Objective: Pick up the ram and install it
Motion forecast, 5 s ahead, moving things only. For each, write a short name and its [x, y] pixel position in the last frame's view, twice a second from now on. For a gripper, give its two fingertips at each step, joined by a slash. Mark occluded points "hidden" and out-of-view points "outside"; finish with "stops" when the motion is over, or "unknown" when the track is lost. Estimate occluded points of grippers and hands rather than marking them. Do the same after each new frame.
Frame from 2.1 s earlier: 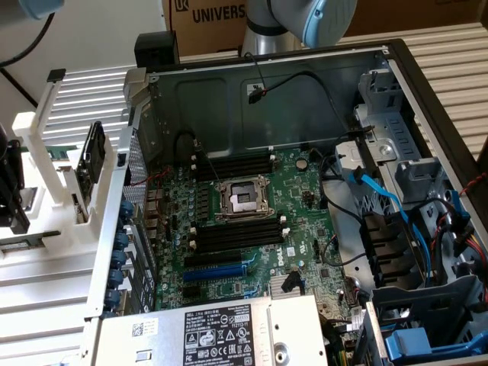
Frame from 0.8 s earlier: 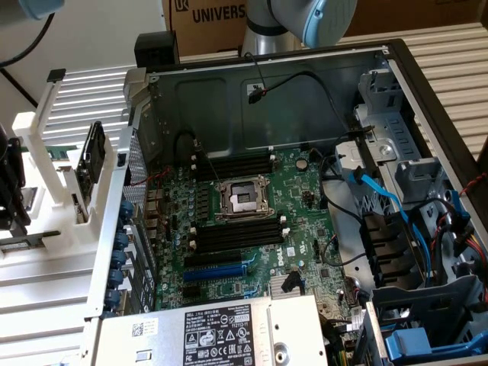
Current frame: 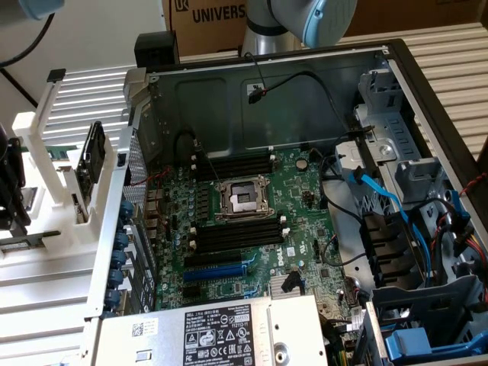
black robot gripper: [19, 233]/[22, 221] [21, 236]/[24, 224] [23, 238]/[26, 226] [24, 240]/[27, 228] [26, 241]/[29, 229] [27, 242]/[30, 230] stops

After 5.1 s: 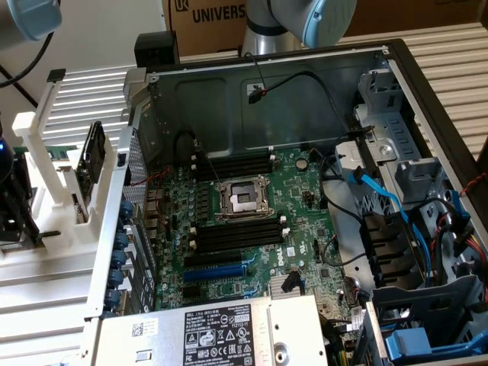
green RAM stick: [17, 241] [17, 241] [17, 241] [16, 239] [14, 236] [11, 232] [7, 226] [3, 220] [2, 218] stops
black robot gripper: [28, 246]/[31, 233] [29, 244]/[30, 236] [29, 242]/[29, 238] [27, 241]/[28, 237] [25, 237]/[25, 233] [21, 232]/[21, 228] [15, 225]/[16, 222] [10, 219]/[10, 215] [7, 217]/[8, 213] [5, 215]/[6, 212] [4, 214]/[5, 210]

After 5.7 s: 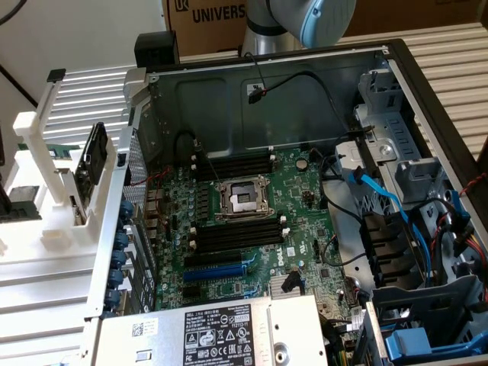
green RAM stick: [0, 213] [0, 210] [0, 207] [0, 205] [0, 199] [0, 193] [1, 187] [1, 180] [3, 175] [7, 167] [12, 159]
black robot gripper: [2, 212]/[2, 208] [1, 209]/[2, 205] [1, 206]/[1, 202] [0, 203]/[0, 200] [1, 198]/[1, 194] [2, 191]/[3, 188] [4, 185]/[4, 181] [5, 179]/[6, 175] [9, 173]/[10, 169] [14, 166]/[15, 162] [20, 158]/[21, 154]

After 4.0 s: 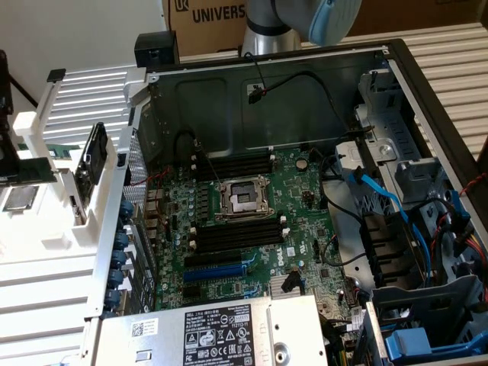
green RAM stick: [3, 175] [7, 167] [12, 159] [18, 151] [26, 140] [34, 127] [52, 119] [70, 114] [91, 110] [113, 106] [135, 104]
black robot gripper: [9, 173]/[10, 169] [14, 166]/[15, 162] [20, 158]/[21, 154] [26, 150]/[27, 146] [34, 140]/[34, 136] [43, 127]/[44, 123] [62, 119]/[63, 115] [81, 113]/[82, 109] [103, 109]/[104, 105] [126, 105]/[127, 101] [149, 103]/[149, 99]

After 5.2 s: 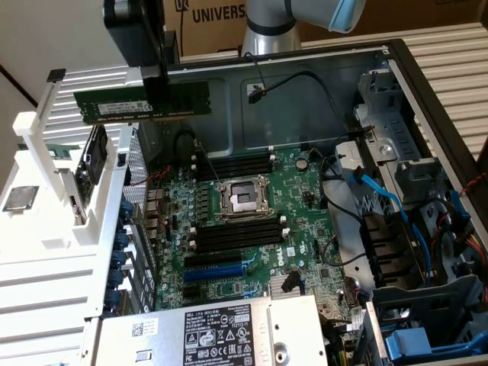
green RAM stick: [143, 103] [167, 95] [185, 91] [196, 92] [207, 94] [212, 101] [216, 111] [220, 123] [222, 127] stops
black robot gripper: [158, 101]/[159, 98] [181, 94]/[181, 90] [200, 90]/[200, 86] [210, 92]/[210, 88] [221, 93]/[221, 90] [226, 100]/[226, 97] [229, 110]/[229, 106] [233, 123]/[233, 119] [236, 127]/[236, 123] stops

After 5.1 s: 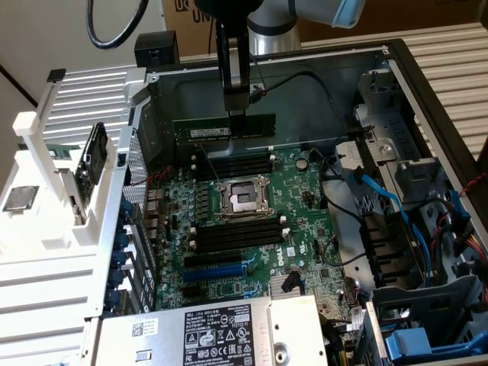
green RAM stick: [225, 129] [224, 129] [224, 131] [225, 133] [225, 141] [226, 148] [227, 154] [227, 161] [228, 167] [229, 174] [230, 180]
black robot gripper: [238, 129]/[238, 125] [237, 129]/[237, 126] [237, 131]/[237, 127] [237, 133]/[237, 130] [238, 141]/[238, 137] [238, 148]/[238, 144] [239, 154]/[239, 150] [239, 161]/[239, 157] [240, 167]/[240, 164] [241, 174]/[241, 170] [242, 181]/[242, 177]

